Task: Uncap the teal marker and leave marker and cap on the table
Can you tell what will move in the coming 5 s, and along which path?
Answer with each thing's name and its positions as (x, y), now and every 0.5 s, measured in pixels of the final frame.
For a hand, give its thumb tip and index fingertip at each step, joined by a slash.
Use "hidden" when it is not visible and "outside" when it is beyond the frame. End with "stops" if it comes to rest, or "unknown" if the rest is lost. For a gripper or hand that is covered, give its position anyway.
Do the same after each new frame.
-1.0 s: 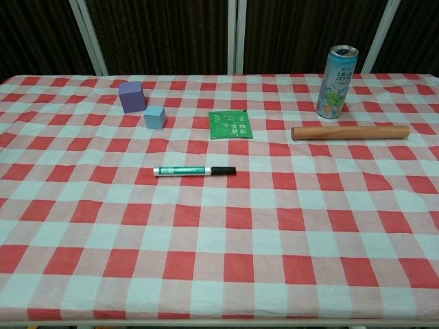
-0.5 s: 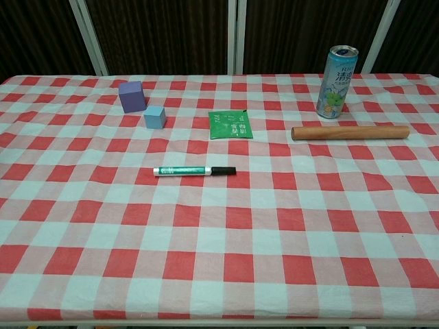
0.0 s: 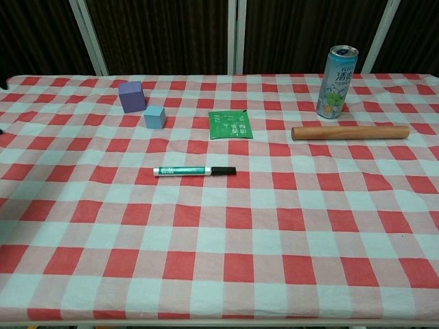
teal marker: (187, 171) (187, 171) (187, 171) (187, 172) (187, 172) (192, 171) (224, 150) (237, 116) (241, 106) (244, 105) (245, 104)
black marker cap: (224, 171) (224, 171) (224, 171) (224, 172) (224, 171) (229, 170) (263, 147) (279, 113) (284, 104) (287, 103) (288, 102)
left robot hand: (1, 132)/(5, 88) (160, 167)/(167, 136) (172, 176)/(174, 155) (173, 180)/(174, 163) (171, 182)/(171, 166) (176, 180)/(176, 166) (207, 161)/(206, 146) (219, 127)/(218, 111) (221, 117)/(221, 101) (224, 116)/(223, 101) (225, 114)/(224, 99)
right robot hand: outside outside outside outside outside outside outside (338, 86)/(320, 49) (307, 104)/(289, 77) (292, 113)/(277, 90) (285, 114)/(274, 95)

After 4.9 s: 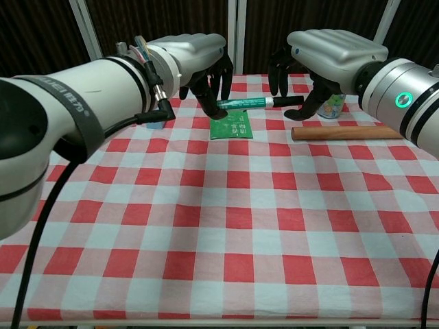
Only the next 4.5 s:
teal marker: (245, 104) (245, 104) (242, 101) (236, 97) (202, 119) (194, 145) (189, 151) (183, 163) (182, 169) (182, 169)
black marker cap: (288, 101) (288, 105) (285, 101) (289, 95) (320, 115) (326, 154) (330, 177) (332, 186) stops
left robot hand: (225, 114)/(224, 99) (225, 113)/(224, 98) (222, 110)/(222, 95) (216, 108)/(213, 93) (182, 127)/(182, 112) (178, 153)/(177, 139) (173, 158)/(173, 143) (161, 156)/(164, 134) (126, 126)/(130, 93) outside
right robot hand: (286, 114)/(274, 94) (281, 114)/(273, 98) (278, 110)/(278, 101) (282, 104)/(291, 93) (314, 124)/(324, 113) (320, 161)/(329, 151) (332, 167)/(316, 134) (354, 150)/(331, 104) outside outside

